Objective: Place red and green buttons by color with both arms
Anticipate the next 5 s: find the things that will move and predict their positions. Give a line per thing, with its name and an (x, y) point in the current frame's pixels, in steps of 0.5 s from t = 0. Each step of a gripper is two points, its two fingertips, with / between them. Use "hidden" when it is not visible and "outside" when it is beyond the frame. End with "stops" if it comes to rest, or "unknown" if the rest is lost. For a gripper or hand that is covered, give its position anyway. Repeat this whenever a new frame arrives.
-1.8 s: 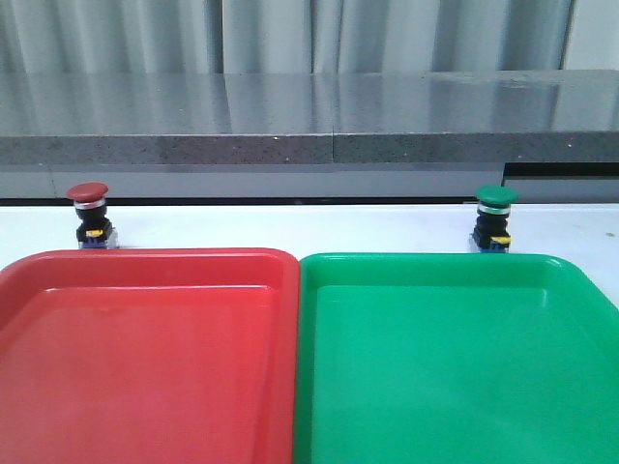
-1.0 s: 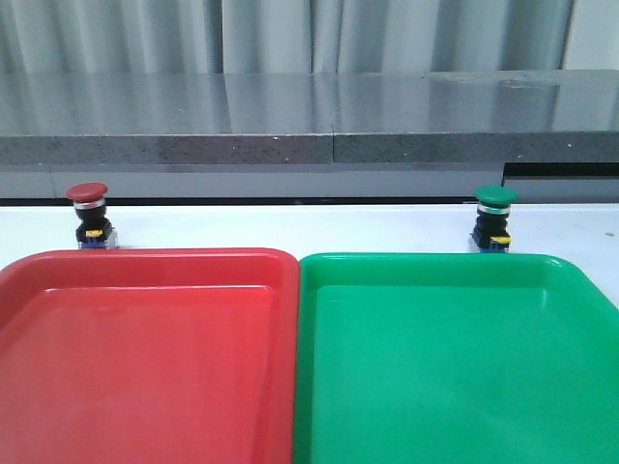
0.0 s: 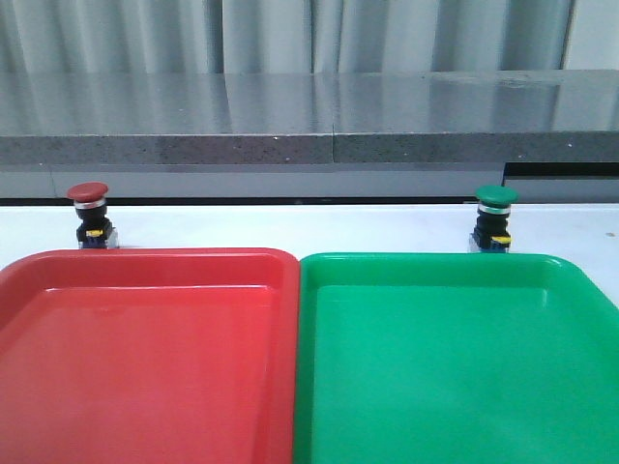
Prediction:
red push button: (93, 217) (93, 217) (93, 217) (93, 217) (92, 218) (87, 163) (104, 220) (123, 250) (138, 273) stops
robot's left gripper: outside outside (23, 133)/(95, 127) (78, 193)/(141, 188) (99, 212)/(127, 210) (91, 149)/(119, 145) (116, 206)/(147, 201) (146, 264)/(176, 260) (140, 274)/(185, 268) (125, 239)/(194, 229) outside/(50, 81)

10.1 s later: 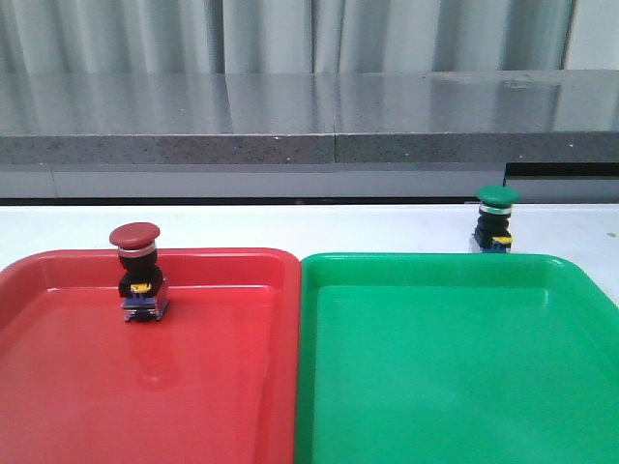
green push button: (494, 221) (494, 221) (494, 221) (494, 221) (494, 221) (496, 217) (503, 195) (488, 160) (481, 232) (476, 275) (474, 280)
robot's right gripper: outside outside outside (480, 103)/(545, 111) (466, 171)/(523, 172) (462, 215)/(514, 215) (474, 201)/(510, 201) (462, 123)/(503, 125) (447, 221)/(491, 222) (445, 263)/(488, 263) (434, 271)/(500, 271)

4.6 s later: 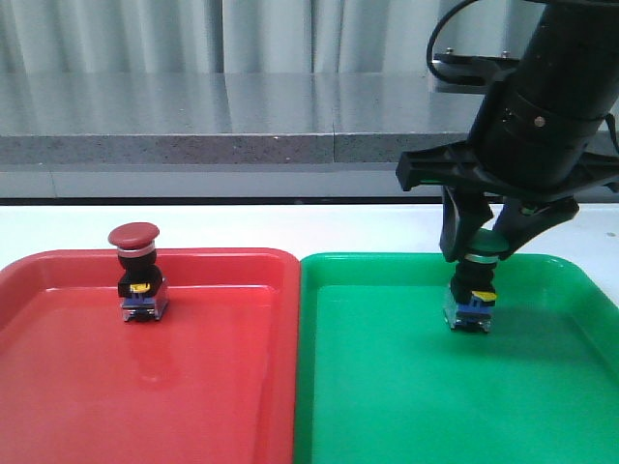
robot's right gripper: (443, 263)/(485, 263) (433, 271)/(501, 271) (445, 139)/(516, 141) (579, 71)/outside outside stops

